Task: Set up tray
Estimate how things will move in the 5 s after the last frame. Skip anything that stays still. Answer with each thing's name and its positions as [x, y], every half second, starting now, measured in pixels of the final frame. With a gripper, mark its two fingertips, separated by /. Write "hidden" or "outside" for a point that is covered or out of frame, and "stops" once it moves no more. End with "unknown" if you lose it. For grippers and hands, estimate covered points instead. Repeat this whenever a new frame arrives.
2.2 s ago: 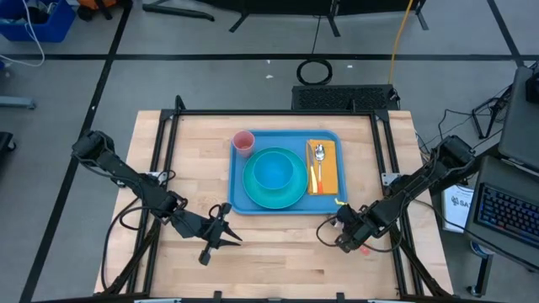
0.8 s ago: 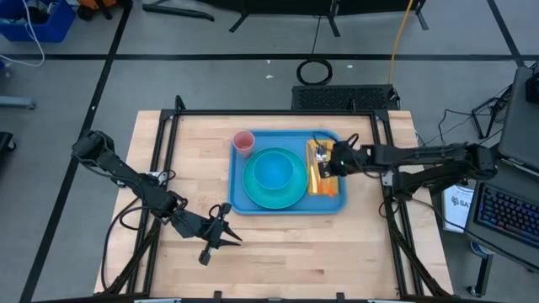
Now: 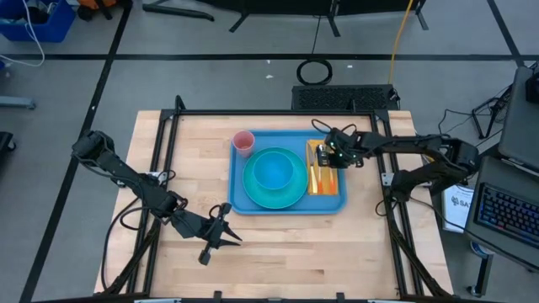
robot's right gripper: [329, 167]/[329, 167] [330, 168]/[330, 168] [327, 167]/[329, 167] [326, 164]/[330, 164] [322, 167]/[325, 167] [312, 166]/[315, 166] [304, 168]/[307, 167] [300, 165]/[302, 164] [301, 160]/[304, 159] [304, 163]/[307, 163] [305, 163]/[308, 163]

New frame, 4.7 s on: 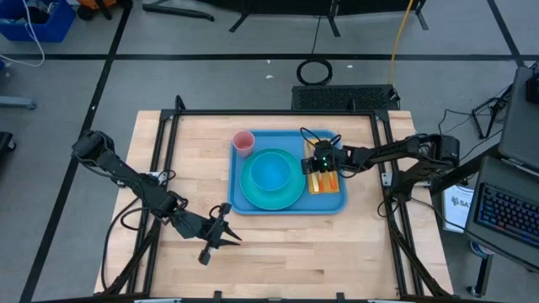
robot's left gripper: [241, 240]/[240, 244] [241, 240]/[240, 244] [241, 240]/[240, 244] [241, 240]/[240, 244] [241, 240]/[240, 244] [241, 240]/[239, 244] [239, 241]/[239, 242] [224, 218]/[224, 218] [205, 205]/[205, 205] [199, 193]/[199, 193] [200, 184]/[200, 185]
robot's right gripper: [304, 164]/[307, 164] [305, 163]/[308, 162] [299, 161]/[302, 160] [288, 164]/[290, 162] [289, 195]/[290, 191] [292, 202]/[293, 198] [295, 208]/[295, 207] [320, 200]/[320, 200] [333, 195]/[333, 195] [340, 194]/[340, 194] [341, 184]/[341, 184]

